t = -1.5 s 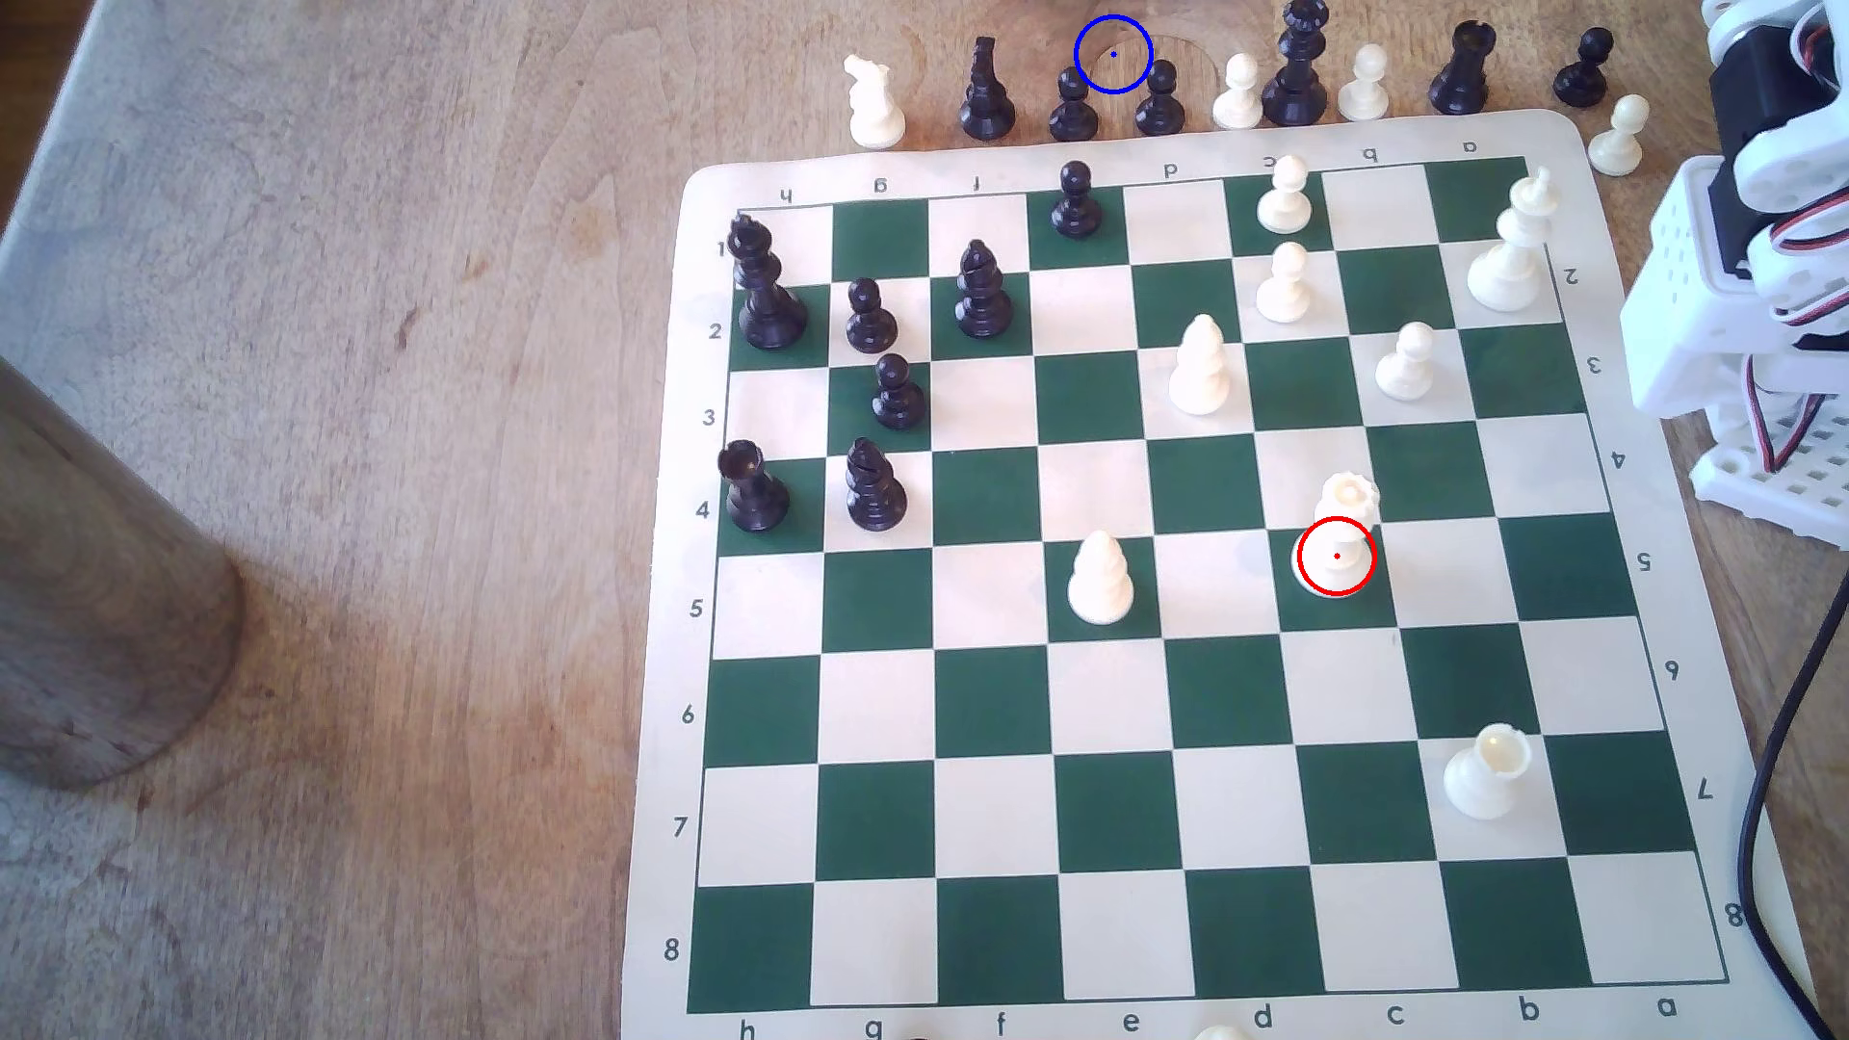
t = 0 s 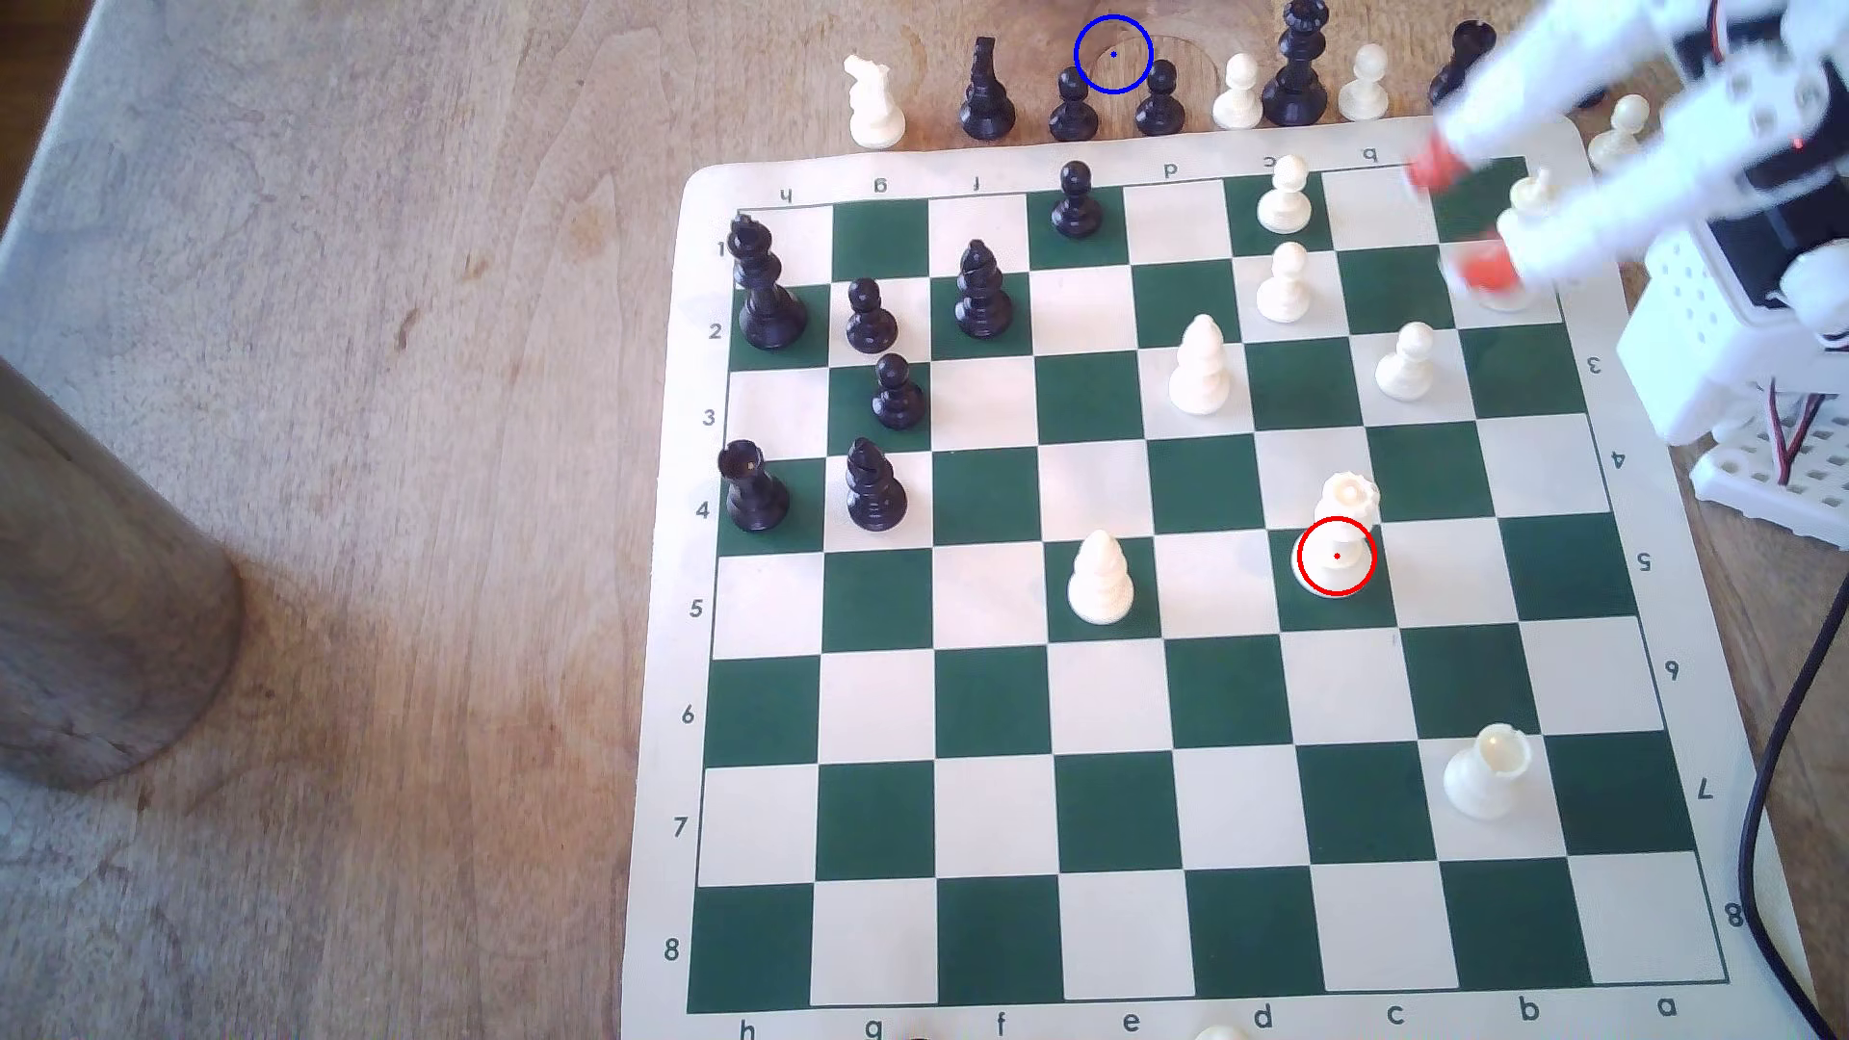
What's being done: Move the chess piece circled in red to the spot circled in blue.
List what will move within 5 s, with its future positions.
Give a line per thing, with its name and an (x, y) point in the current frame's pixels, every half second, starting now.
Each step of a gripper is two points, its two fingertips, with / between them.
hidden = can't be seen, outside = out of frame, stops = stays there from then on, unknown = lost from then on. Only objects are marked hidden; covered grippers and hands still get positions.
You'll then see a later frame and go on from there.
white chess queen: (1338, 537) (1338, 537) (1338, 537) (1338, 537) (1338, 537) (1335, 540) (1260, 384) (1153, 117) (1123, 2) (1102, 1) (1103, 9)
gripper: (1392, 234)/(1418, 283) (1450, 415)/(1492, 471) (1428, 479)/(1468, 533) (1358, 479)/(1390, 535) (1323, 486)/(1348, 535) (1323, 487)/(1335, 509) (1264, 345)/(1270, 368) outside outside outside outside

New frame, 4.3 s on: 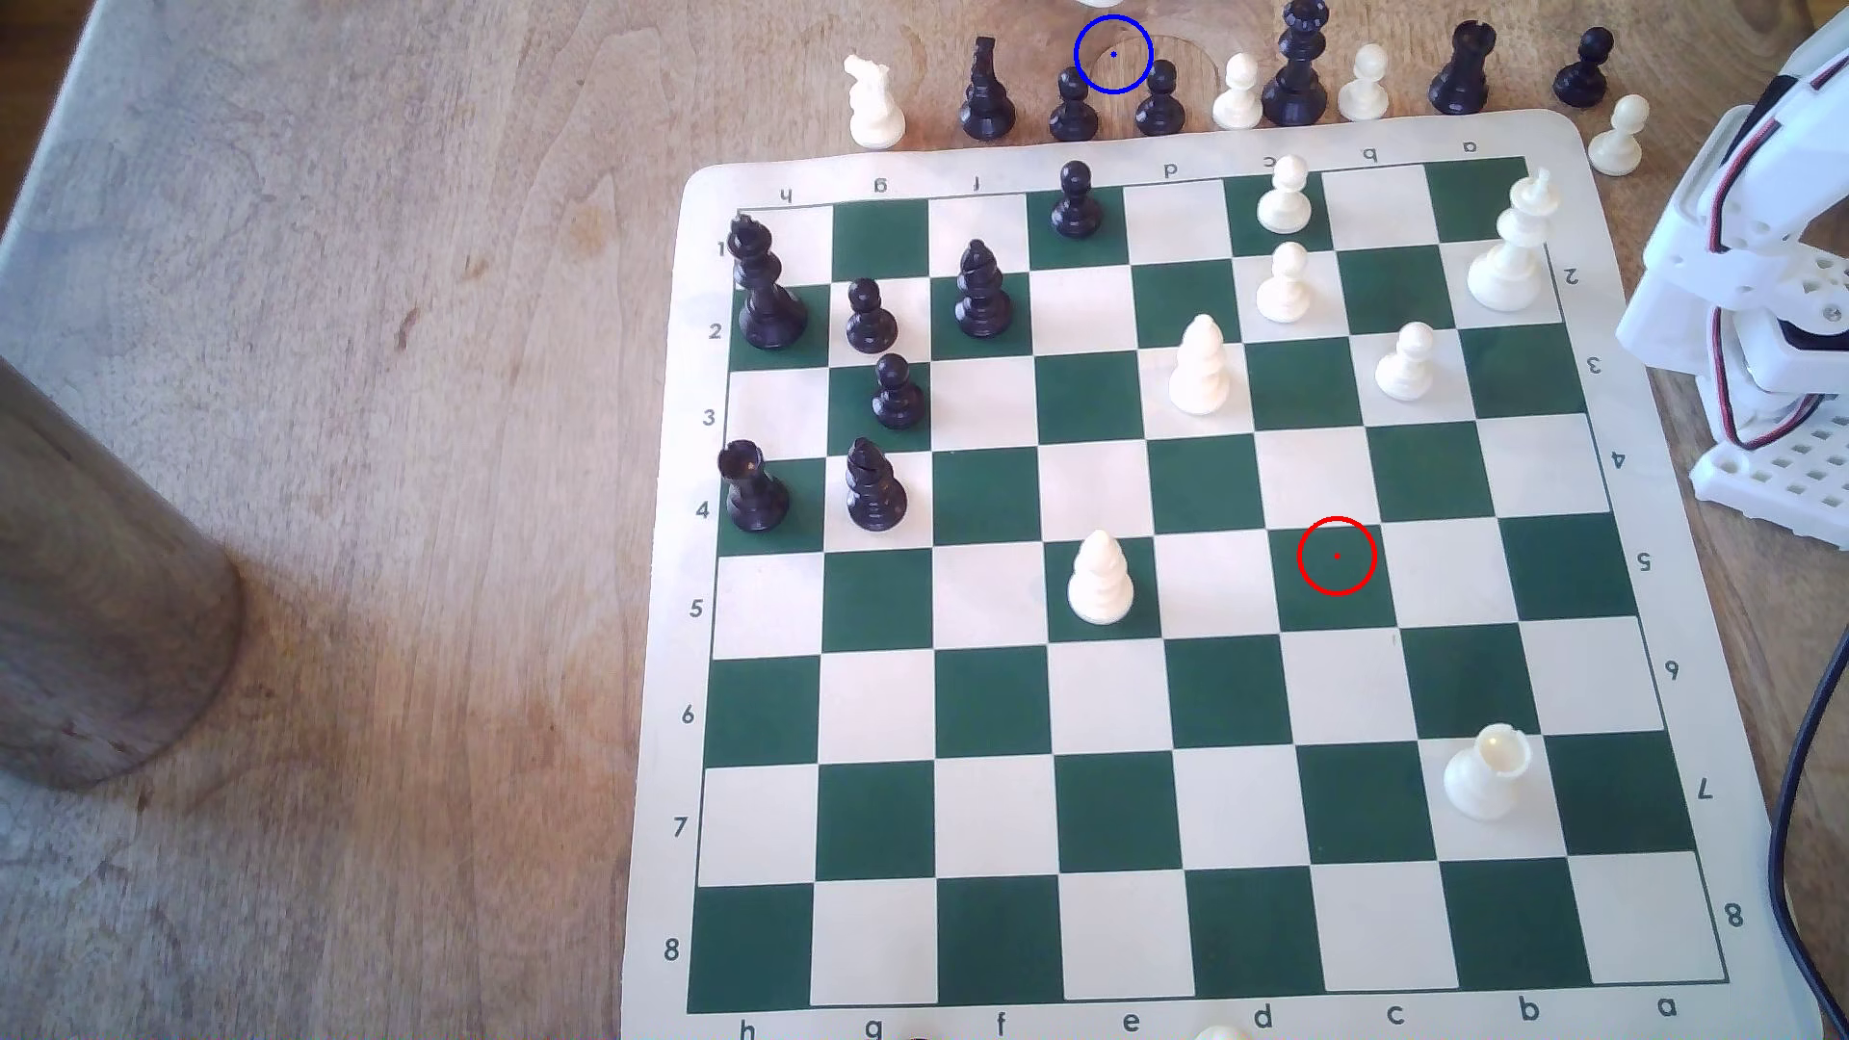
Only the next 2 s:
white chess queen: (1104, 0) (1101, 3) (1107, 19) (1112, 35) (1114, 41)

